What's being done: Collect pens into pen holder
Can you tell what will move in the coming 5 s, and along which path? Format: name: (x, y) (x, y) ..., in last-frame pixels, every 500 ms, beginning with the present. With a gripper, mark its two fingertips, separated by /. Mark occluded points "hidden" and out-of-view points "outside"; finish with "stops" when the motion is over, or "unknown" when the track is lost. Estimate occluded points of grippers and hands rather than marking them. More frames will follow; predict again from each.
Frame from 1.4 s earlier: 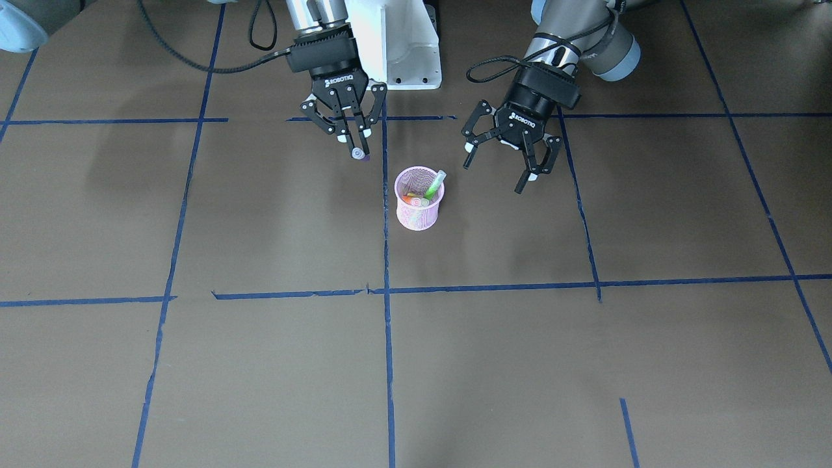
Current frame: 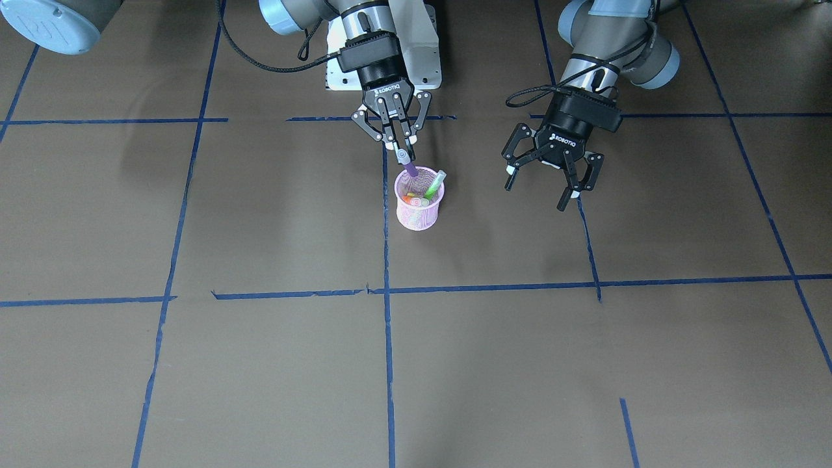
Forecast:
purple highlighter pen: (408, 165) (409, 184) (409, 203) stops
robot's left gripper: (556, 210)/(508, 191) (556, 210)/(508, 191) (556, 210)/(508, 191) (595, 224)/(547, 207) (706, 234)/(652, 220) (807, 219)/(746, 206) outside/(788, 178) outside/(807, 158) outside/(807, 143) outside/(807, 140) outside/(812, 139)
robot's right gripper: (413, 160)/(404, 163) (412, 166)/(401, 169) (428, 157)/(389, 168) (417, 162)/(367, 177) (328, 197)/(276, 210) (196, 227)/(140, 238) (28, 230)/outside outside outside outside outside

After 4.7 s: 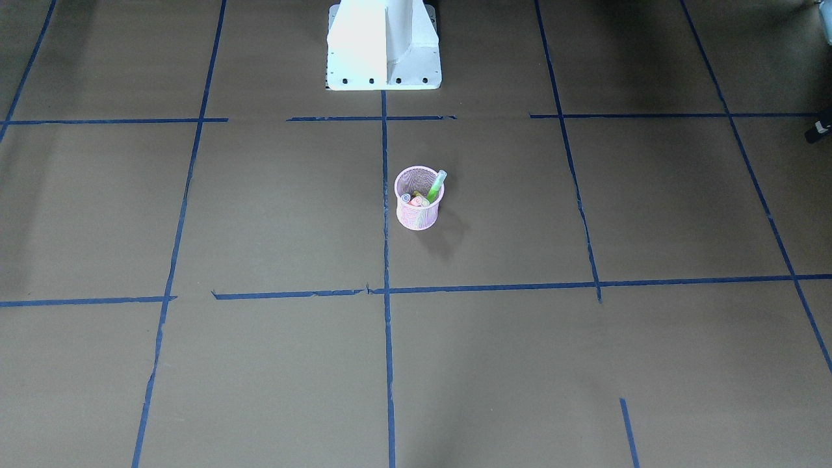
robot's left gripper: outside/(808, 140) outside/(816, 137) outside outside outside outside outside stops

